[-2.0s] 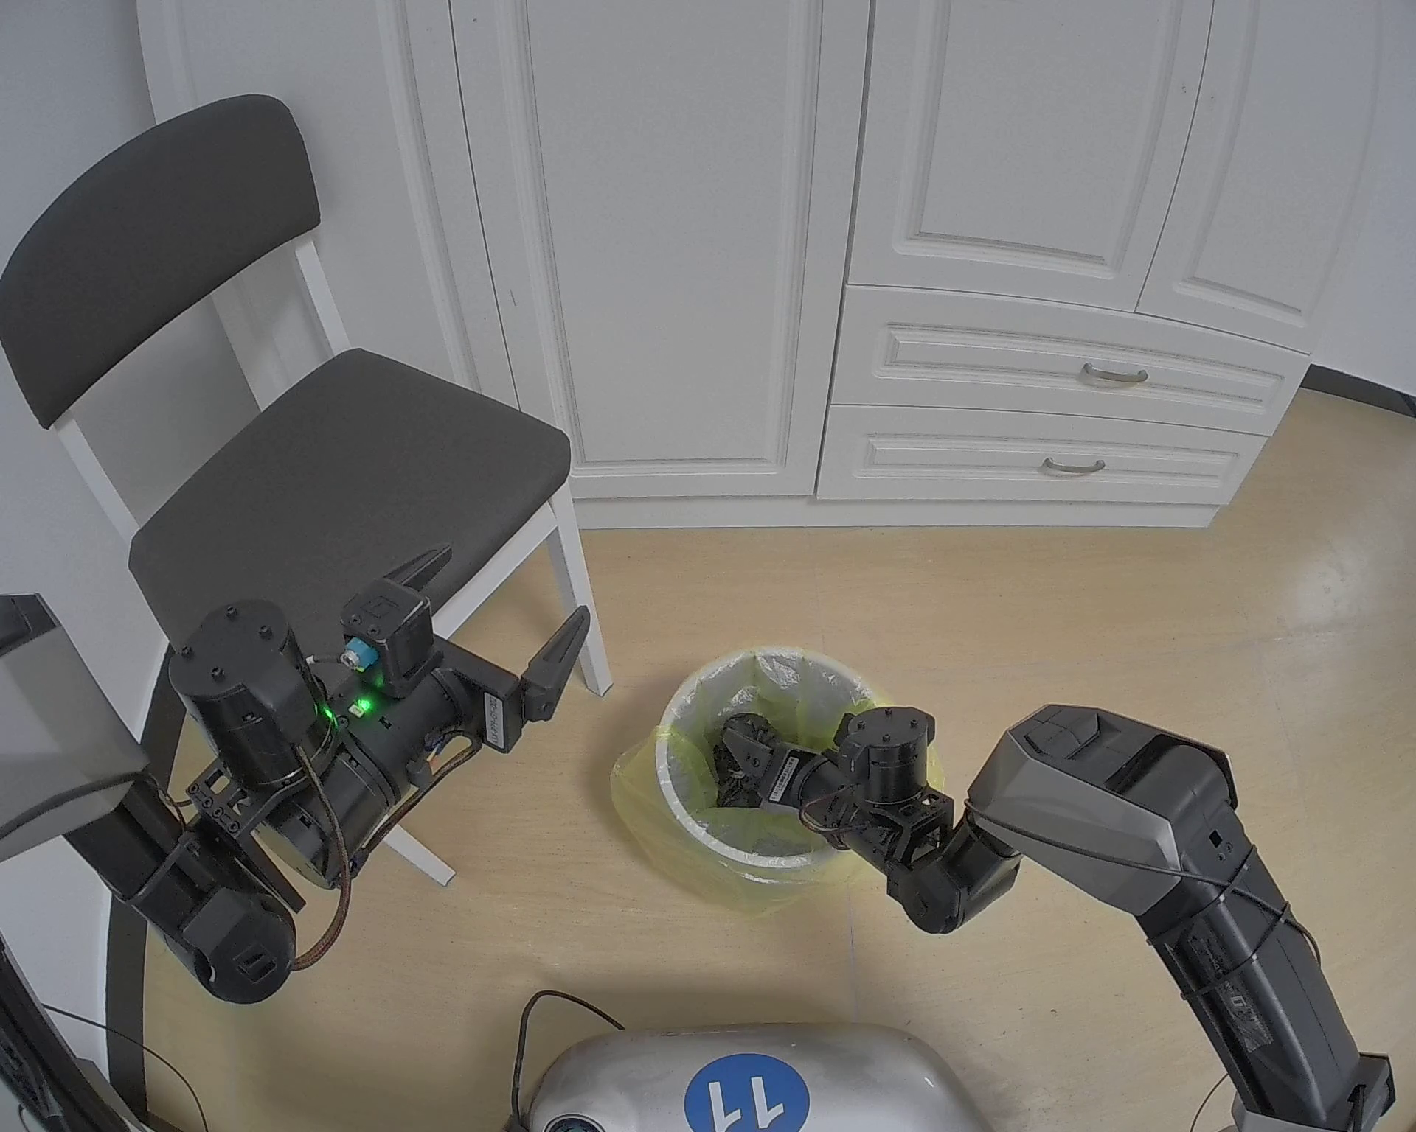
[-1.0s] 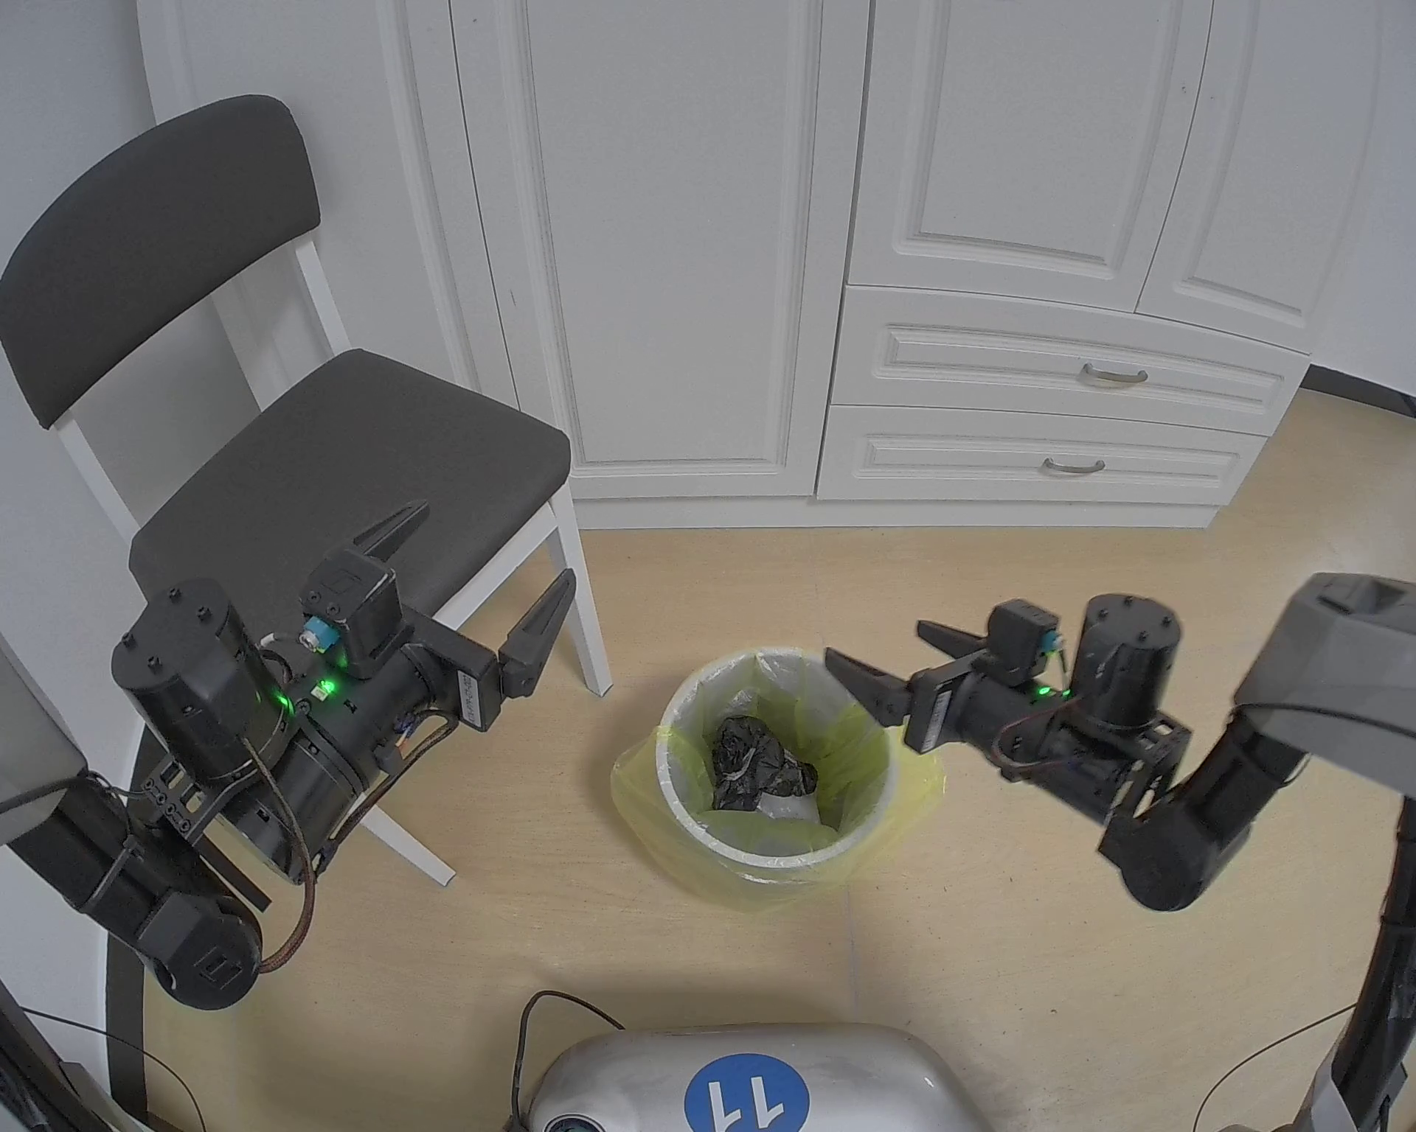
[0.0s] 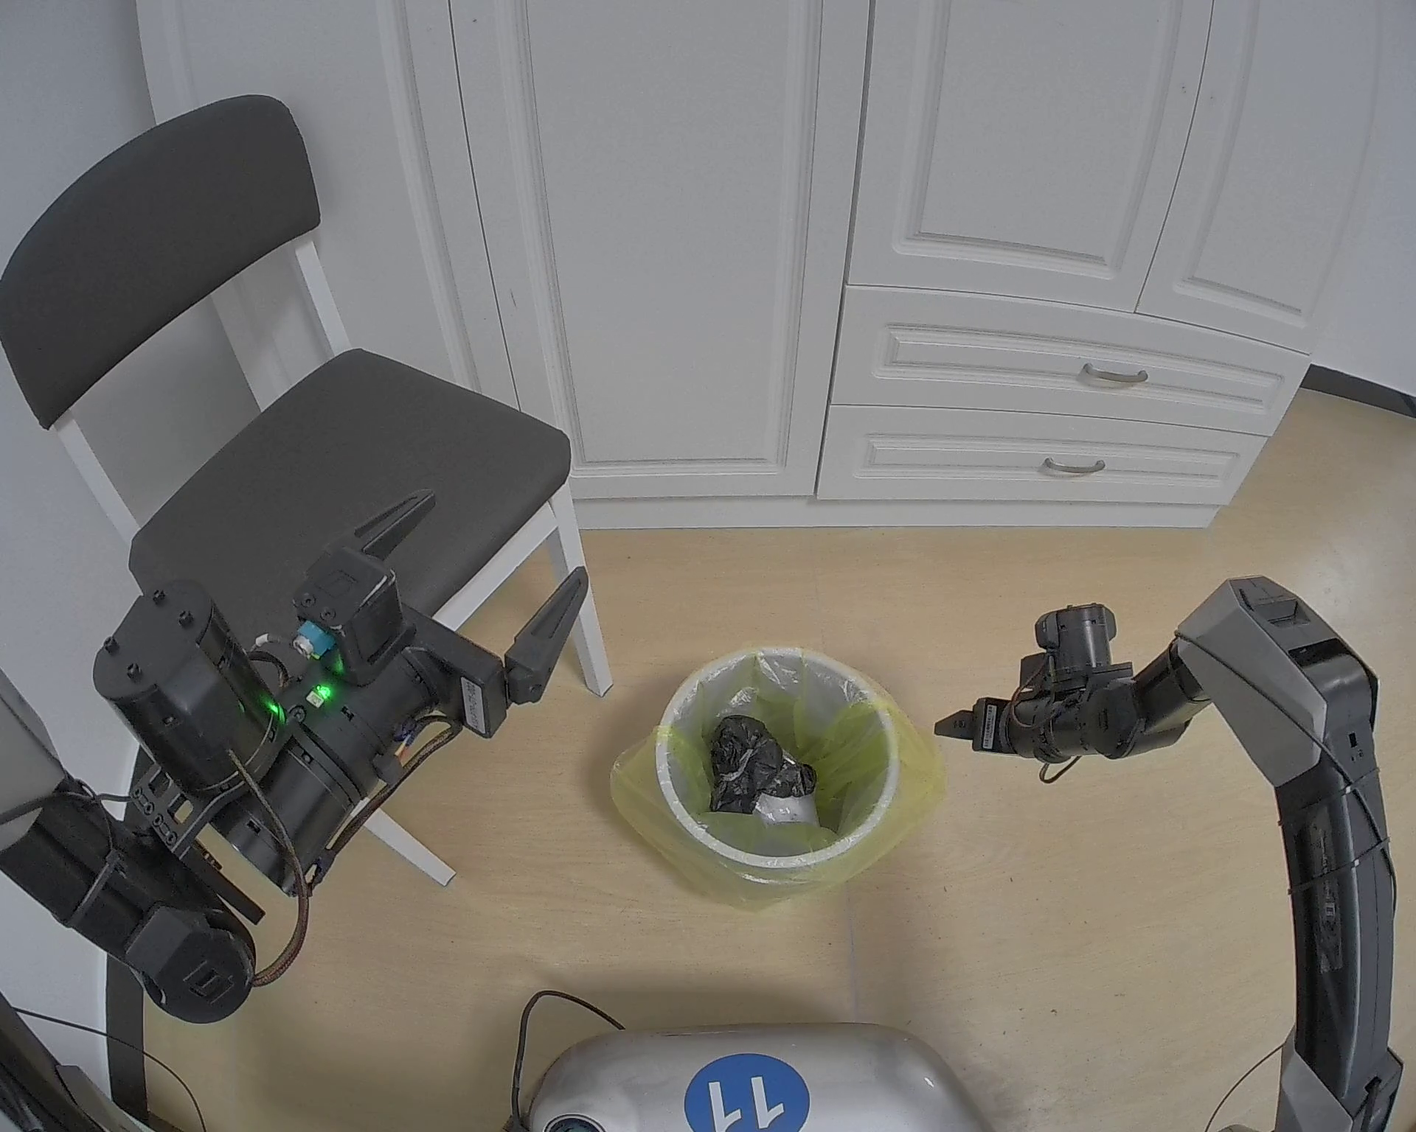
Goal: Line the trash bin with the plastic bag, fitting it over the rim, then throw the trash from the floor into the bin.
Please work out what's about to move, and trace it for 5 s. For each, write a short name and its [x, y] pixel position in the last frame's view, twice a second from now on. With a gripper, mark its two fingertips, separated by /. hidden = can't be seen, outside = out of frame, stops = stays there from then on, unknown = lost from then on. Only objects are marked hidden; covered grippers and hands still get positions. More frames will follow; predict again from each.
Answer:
robot's left gripper: [431, 503]/[576, 577] [460, 520]/[604, 595] [477, 537]/[617, 613] [477, 551]/[617, 628] [426, 574]/[564, 636] [281, 584]/[417, 626] [87, 539]/[208, 563] outside/[37, 524] outside outside outside
robot's right gripper: [939, 730]/[1009, 738] [897, 771]/[968, 770] [867, 794]/[938, 791] [899, 768]/[971, 774] [959, 722]/[1025, 746] [1064, 629]/[1144, 641] [1195, 541]/[1273, 563] [1335, 481]/[1397, 517] outside outside outside

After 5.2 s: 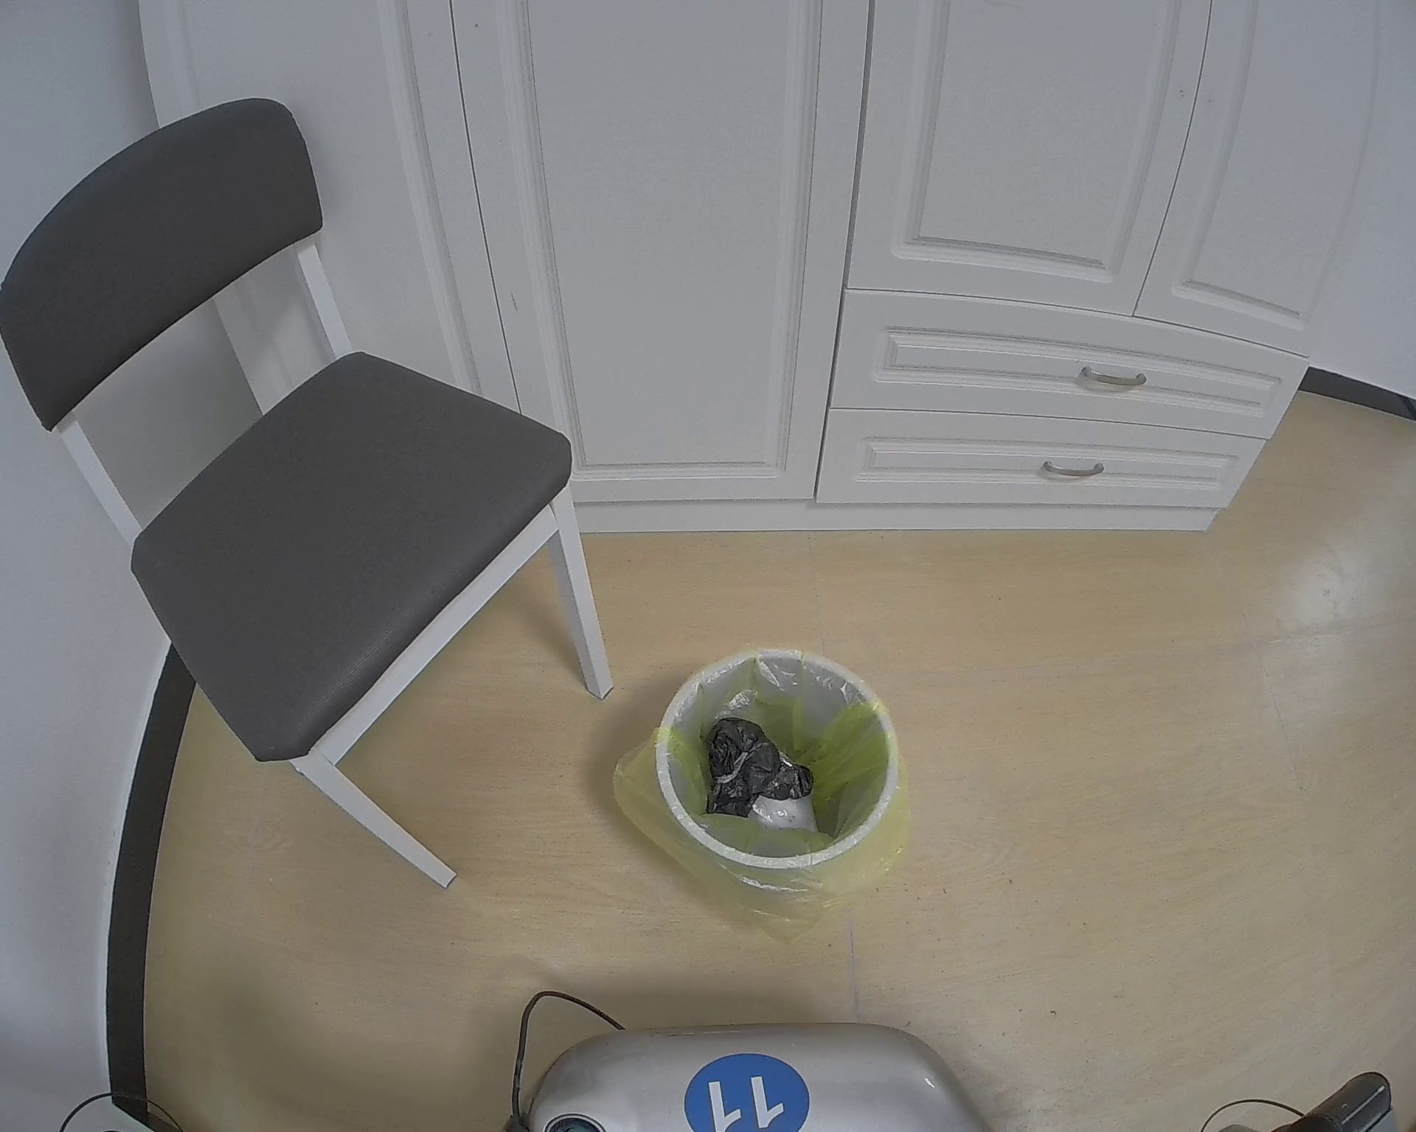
robot's left gripper: outside outside outside outside outside outside outside/[12, 912] [41, 920]/[148, 990] [61, 942]/[164, 1003] [61, 942]/[165, 1004] [71, 955]/[176, 1013]

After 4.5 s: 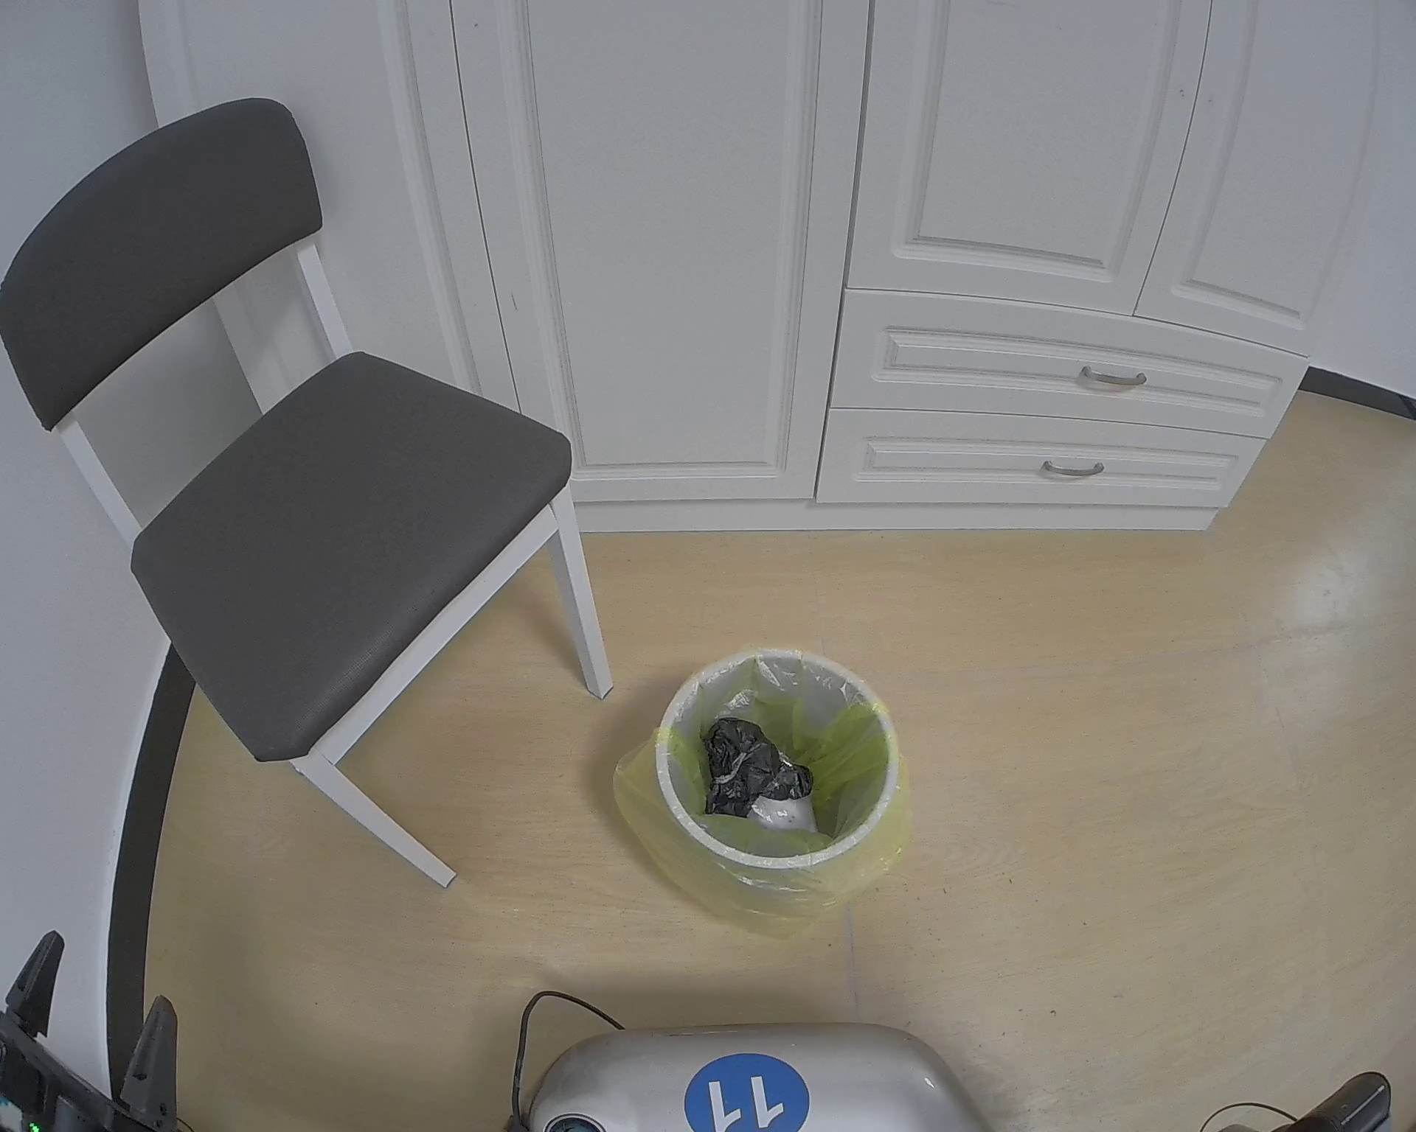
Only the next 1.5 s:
robot's right gripper: outside outside [1390, 890]/outside [1339, 940]/[1415, 894]

